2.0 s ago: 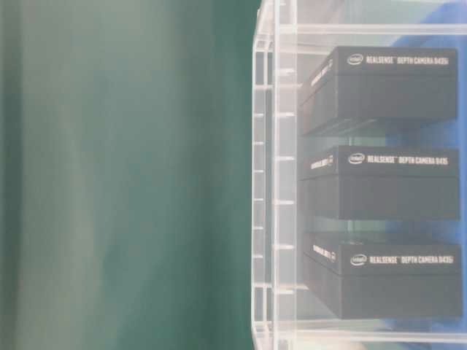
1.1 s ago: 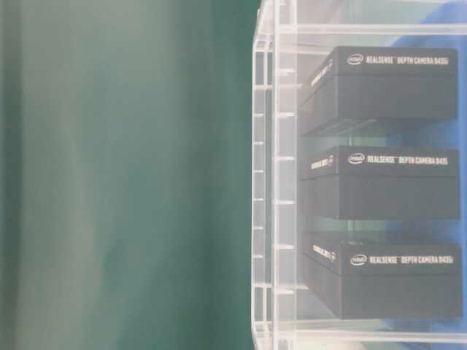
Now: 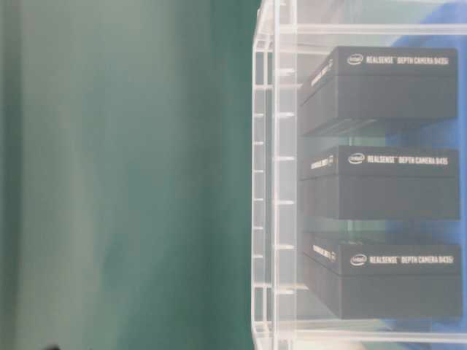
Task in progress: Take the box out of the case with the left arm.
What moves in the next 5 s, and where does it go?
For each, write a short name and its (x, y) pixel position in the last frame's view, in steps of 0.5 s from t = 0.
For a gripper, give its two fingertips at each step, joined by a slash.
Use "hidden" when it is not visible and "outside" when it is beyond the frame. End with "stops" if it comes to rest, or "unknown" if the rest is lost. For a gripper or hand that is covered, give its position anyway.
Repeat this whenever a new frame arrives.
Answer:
robot's left gripper: outside outside/(171, 283) (197, 277)/(184, 193) (205, 231)/(192, 148) (222, 219)/(213, 135) (223, 219)/(214, 135) (236, 221)/(229, 137) (276, 222)/(271, 139) (302, 226)/(297, 143) (321, 224)/(315, 143) (329, 225)/(322, 143)

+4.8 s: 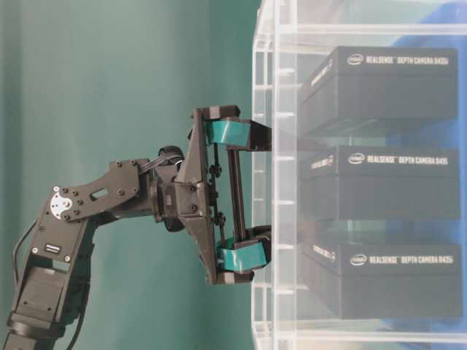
black RealSense D415 box: (381, 182) (380, 178) (379, 174) (351, 174) (289, 172) (204, 175) (173, 178) (167, 180) (162, 180) (151, 184) (121, 207)
robot's left gripper: (329, 225)/(322, 143) (333, 220)/(328, 148) (333, 202)/(326, 149) (313, 214)/(310, 160) (245, 203)/(241, 149) (167, 204)/(161, 149) (138, 208)/(131, 153) (138, 208)/(131, 153) (136, 211)/(130, 156) (121, 217)/(114, 152) (86, 237)/(77, 148)

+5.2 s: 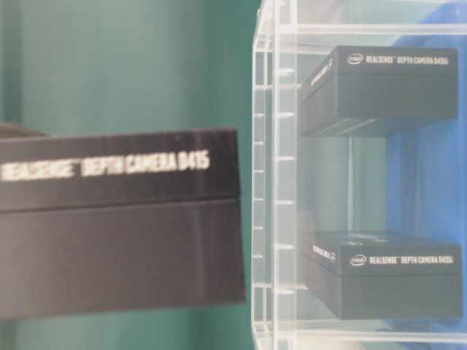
black RealSense D415 box: (104, 223) (104, 229) (295, 220) (410, 217) (444, 230) (450, 222) (452, 204) stops
robot's left gripper: (62, 259)/(51, 154) (57, 264)/(45, 156) (184, 234)/(170, 125) (363, 269)/(349, 158) outside outside outside (449, 306)/(425, 132) (259, 270)/(239, 109) (143, 278)/(119, 128) (129, 340)/(105, 184)

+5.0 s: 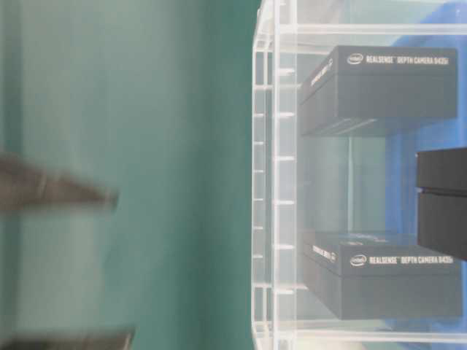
robot's left gripper: (130, 336)/(106, 180) outside outside outside outside outside outside outside/(168, 272) (188, 288)/(181, 203) (189, 293)/(183, 207) (194, 296)/(190, 210)

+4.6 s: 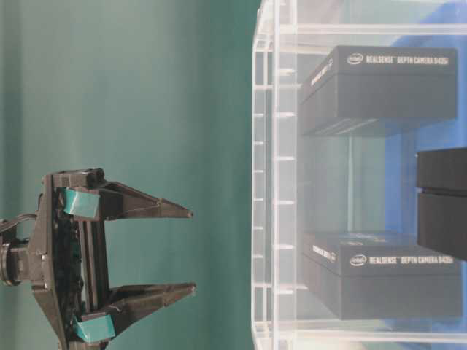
black RealSense D435i box: (382, 274) (382, 274) (382, 274) (382, 274) (382, 273) (382, 268) (382, 262) (382, 260) (353, 264) (238, 247) (119, 261)
robot's left gripper: (191, 294)/(186, 208) (197, 296)/(193, 211) (235, 302)/(234, 216) (293, 309)/(291, 223) (324, 304)/(323, 218) (342, 307)/(342, 220) (346, 292)/(342, 219) (352, 275)/(346, 222) (317, 280)/(314, 227) (205, 266)/(199, 213) (109, 278)/(100, 225)

